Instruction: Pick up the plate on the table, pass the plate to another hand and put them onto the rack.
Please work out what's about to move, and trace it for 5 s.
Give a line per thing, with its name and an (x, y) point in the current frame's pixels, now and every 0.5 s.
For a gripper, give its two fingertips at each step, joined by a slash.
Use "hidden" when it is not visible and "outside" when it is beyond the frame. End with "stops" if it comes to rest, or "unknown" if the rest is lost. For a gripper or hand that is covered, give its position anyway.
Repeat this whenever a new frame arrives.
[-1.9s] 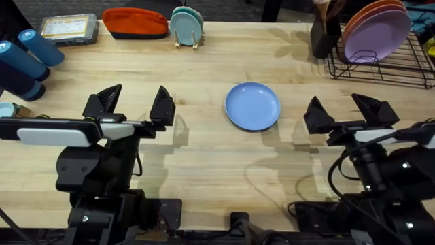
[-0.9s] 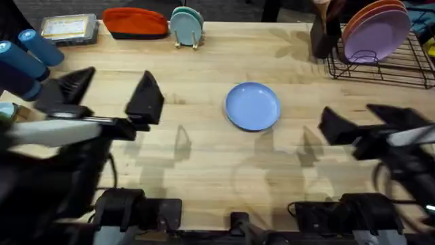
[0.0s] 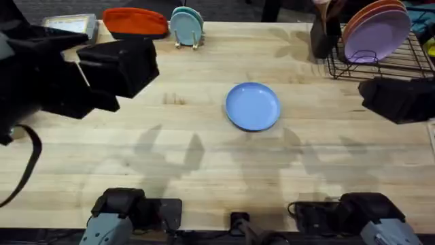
blue plate: (252, 106) (252, 106) (252, 106) (252, 106) (253, 106) (253, 106) (254, 91) (255, 67) (256, 42) (274, 40) (303, 48)
robot's left gripper: (86, 34)/(145, 40) (103, 44)/(155, 48) (186, 63)/(223, 71) (216, 83)/(246, 97) (218, 99)/(243, 111) (225, 101)/(240, 108) (238, 89)/(238, 89) (241, 46)/(241, 46) outside (255, 3)/(255, 3) (289, 13)/(289, 13)
robot's right gripper: (367, 76)/(417, 74) (366, 76)/(417, 74) (366, 76)/(416, 74) (367, 76)/(417, 74) (367, 76)/(417, 74) (367, 76)/(417, 74) (367, 76)/(417, 74) (367, 76)/(417, 74) (367, 76)/(417, 74) (377, 50)/(410, 72) (373, 50)/(401, 78)

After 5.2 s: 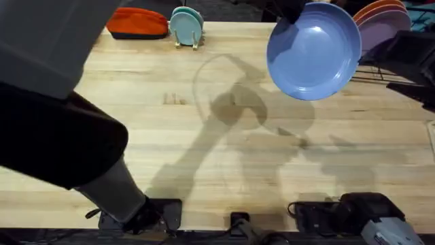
blue plate: (314, 51) (315, 52) (314, 52) (314, 51) (315, 51) (316, 52) (336, 33) (356, 15) hidden (428, 5) (410, 15)
robot's left gripper: (293, 14)/(293, 14) (294, 14)/(294, 14) (294, 14)/(294, 14) (294, 14)/(294, 14) (293, 13)/(293, 13) (267, 12)/(313, 11) (212, 1)/outside outside stops
robot's right gripper: (370, 51)/(396, 79) (376, 51)/(404, 79) (349, 54)/(378, 79) (330, 62)/(353, 82) (339, 72)/(340, 72) (348, 70)/(348, 70) (369, 56)/(369, 56) outside outside outside outside

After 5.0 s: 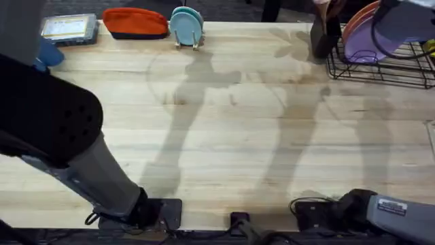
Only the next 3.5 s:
blue plate: (410, 15) (397, 26) (389, 33) (385, 38) (382, 44) (379, 49) stops
robot's right gripper: outside outside (420, 3)/(421, 3) (421, 13)/(421, 12) (419, 18)/(419, 18) (409, 28)/(409, 28) (390, 46)/(418, 22) (389, 45)/(428, 15)

